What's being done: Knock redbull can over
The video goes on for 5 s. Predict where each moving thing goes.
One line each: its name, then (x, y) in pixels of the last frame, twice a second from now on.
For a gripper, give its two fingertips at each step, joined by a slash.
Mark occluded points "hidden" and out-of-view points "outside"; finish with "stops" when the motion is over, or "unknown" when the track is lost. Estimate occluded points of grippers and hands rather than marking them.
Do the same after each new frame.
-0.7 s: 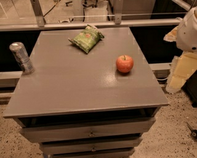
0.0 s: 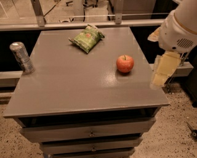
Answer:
silver and blue Red Bull can: (22, 58) (22, 58) (22, 58) (22, 58) (22, 58) (22, 58) (22, 58) (22, 58) (25, 57) (32, 53) (46, 51)
robot gripper: (155, 87)/(149, 38) (129, 86)/(125, 40) (103, 85)/(101, 42) (93, 85)/(93, 43) (65, 83)/(69, 44) (45, 80)/(51, 43) (25, 77)/(34, 42) (16, 72)/(24, 48) (16, 65)/(23, 50) (24, 59)/(30, 47) (41, 58)/(46, 45)

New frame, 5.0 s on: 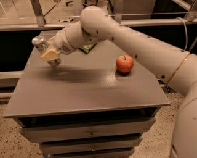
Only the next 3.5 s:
silver and blue Red Bull can: (46, 51) (60, 52) (66, 55) (69, 59) (72, 63) (68, 71) stops
robot gripper: (41, 58)/(46, 45) (57, 60)/(60, 45) (64, 63)/(66, 48) (68, 68)/(68, 52) (72, 73)/(70, 56) (74, 81)/(66, 50) (81, 77)/(74, 41) (87, 73)/(82, 34)

